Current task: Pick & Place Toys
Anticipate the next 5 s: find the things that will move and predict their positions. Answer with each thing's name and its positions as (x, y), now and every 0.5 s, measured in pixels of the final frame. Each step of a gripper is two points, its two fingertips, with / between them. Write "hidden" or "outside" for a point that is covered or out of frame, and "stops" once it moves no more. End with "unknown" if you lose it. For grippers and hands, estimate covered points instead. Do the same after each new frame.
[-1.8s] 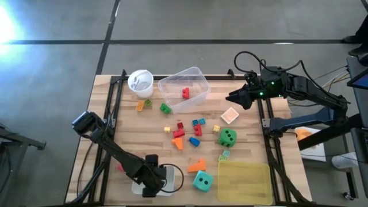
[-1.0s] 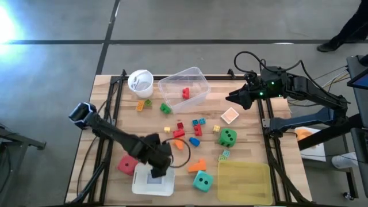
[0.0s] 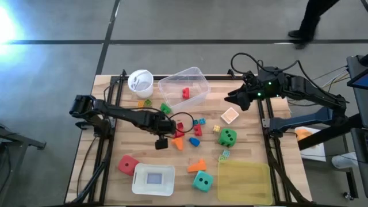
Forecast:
robot's left gripper: (164, 126)/(166, 139) (167, 124)/(168, 136) (168, 125)/(168, 138) (168, 128)/(168, 137) (168, 131)/(168, 134) (169, 131)/(169, 134) (172, 121)/(172, 124) (179, 99)/(180, 102) (183, 89)/(184, 92) stops

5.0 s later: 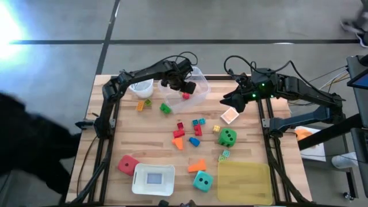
small yellow brick: hidden hidden (183, 99) (183, 98) (182, 99) (179, 100) (180, 102) (182, 104) (183, 107) (182, 110) hidden
clear plastic container: (184, 89) (184, 89) (184, 89) (184, 89) (182, 90) (180, 91) (179, 91) (180, 92) (182, 94) stops
red toy brick: (186, 93) (186, 94) (186, 95) (186, 94) (184, 95) (182, 96) (181, 96) (182, 97) (184, 99) (186, 101) (187, 101)
robot's left gripper: (181, 90)/(183, 91) (183, 93)/(186, 94) (182, 97)/(184, 97) (183, 94)/(186, 95) (181, 94)/(184, 94) (177, 99)/(180, 99) (177, 99)/(181, 99) (175, 99)/(183, 99) (177, 97)/(185, 101) (182, 89)/(189, 95) (182, 102)/(187, 111)
robot's right gripper: (220, 102)/(223, 98) (220, 102)/(223, 98) (220, 102)/(223, 98) (220, 103)/(223, 99) (220, 103)/(223, 99) (220, 103)/(223, 99) (220, 103)/(223, 99) (220, 103)/(223, 99) (220, 103)/(223, 99) (220, 105)/(222, 98) (226, 111)/(229, 105)

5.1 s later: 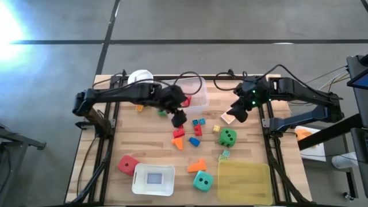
robot's left gripper: (180, 106)/(185, 114) (168, 116)/(173, 124) (162, 123)/(166, 131) stops
robot's right gripper: (227, 113)/(231, 107) (226, 115)/(230, 109) (227, 123)/(233, 114) (228, 132)/(235, 122) (228, 137)/(233, 124) (226, 140)/(230, 127) (227, 142)/(230, 129) (226, 145)/(229, 131) (224, 147)/(228, 134) (225, 145)/(228, 136) (225, 145)/(229, 138)

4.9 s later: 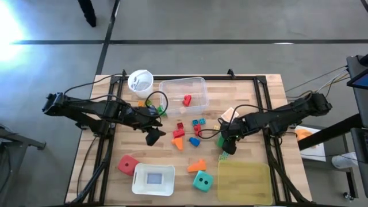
robot's right gripper: (226, 145)/(229, 138) (229, 141)/(230, 138) (231, 140)/(232, 139) (232, 140)/(232, 140) (231, 142)/(231, 140) (229, 148)/(233, 136) (228, 150)/(232, 137) (228, 148)/(231, 140) stops

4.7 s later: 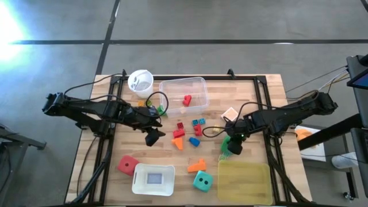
large green die: (229, 146) (229, 146) (228, 146) (227, 145) (227, 145) (228, 145) (231, 148) (236, 155) (237, 168) (234, 179) (230, 183)
small green letter cube: (222, 159) (219, 159) (217, 160) stops
robot's right gripper: (231, 145)/(232, 142) (227, 148)/(230, 139) (225, 149)/(229, 138) (226, 148)/(228, 142) (227, 146)/(228, 143) (229, 145)/(230, 143) (232, 141)/(232, 141) (239, 150)/(239, 150) (240, 163)/(240, 163) (235, 175)/(235, 175) (231, 178)/(231, 178)

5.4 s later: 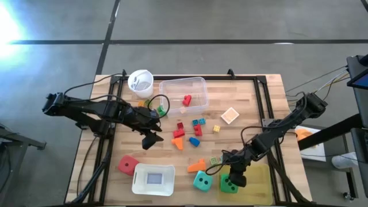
robot's left gripper: (162, 131)/(163, 140) (162, 132)/(163, 141) (161, 132)/(163, 141) (161, 132)/(162, 141) (161, 130)/(162, 139) (153, 130)/(154, 139) (150, 126)/(152, 135) (148, 126)/(149, 135) stops
robot's right gripper: (230, 179)/(230, 179) (230, 178)/(230, 178) (229, 181)/(230, 176) (231, 179)/(233, 171) (224, 145)/(230, 141) (212, 132)/(216, 124) (214, 135)/(216, 126) (214, 133)/(216, 124) (216, 134)/(217, 128) (217, 136)/(218, 132) (214, 132)/(215, 128)

